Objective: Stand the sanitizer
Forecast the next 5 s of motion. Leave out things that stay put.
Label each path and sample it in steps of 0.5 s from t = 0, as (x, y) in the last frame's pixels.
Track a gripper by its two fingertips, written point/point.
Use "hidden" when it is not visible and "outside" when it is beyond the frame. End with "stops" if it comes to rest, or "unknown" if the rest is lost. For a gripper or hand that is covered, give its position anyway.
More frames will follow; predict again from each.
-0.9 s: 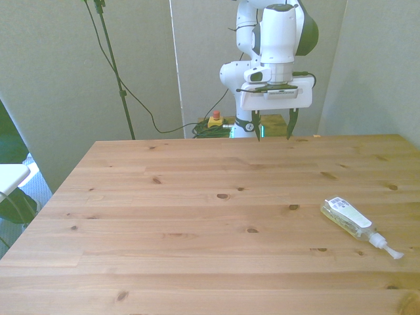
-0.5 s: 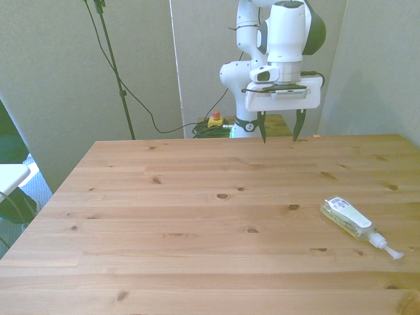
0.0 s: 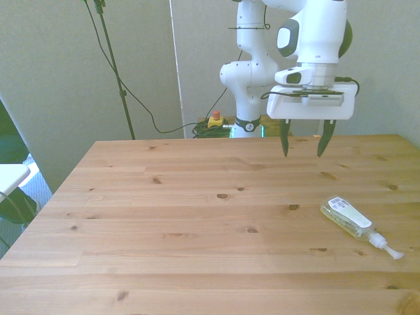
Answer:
clear sanitizer pump bottle: (355, 223) (355, 223) (355, 223) (355, 223) (355, 223) (352, 224) (343, 228) (331, 234) (316, 218) (294, 222) (279, 227)
robot gripper: (286, 157)/(319, 157) (325, 190)/(361, 188) (340, 217)/(376, 214) (354, 243)/(390, 241) (353, 252)/(389, 249) (353, 253)/(382, 251) (346, 252)/(361, 252) (328, 257)/(346, 259) (310, 229)/(329, 228) (284, 225)/(302, 230) (267, 222)/(284, 231)

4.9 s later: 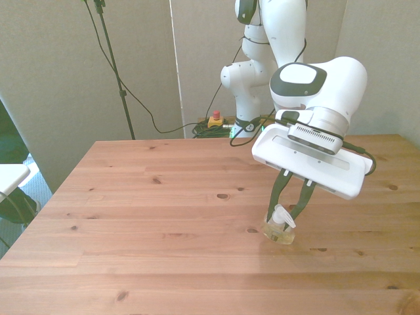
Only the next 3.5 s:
clear sanitizer pump bottle: (279, 226) (280, 234) (282, 242) (283, 247) (283, 244) stops
robot gripper: (266, 222)/(284, 231) (269, 223)/(286, 232) (271, 231)/(288, 241) (273, 236)/(290, 246) (270, 228)/(298, 245) (269, 215)/(310, 234) (280, 194)/(321, 207) (289, 174)/(325, 180)

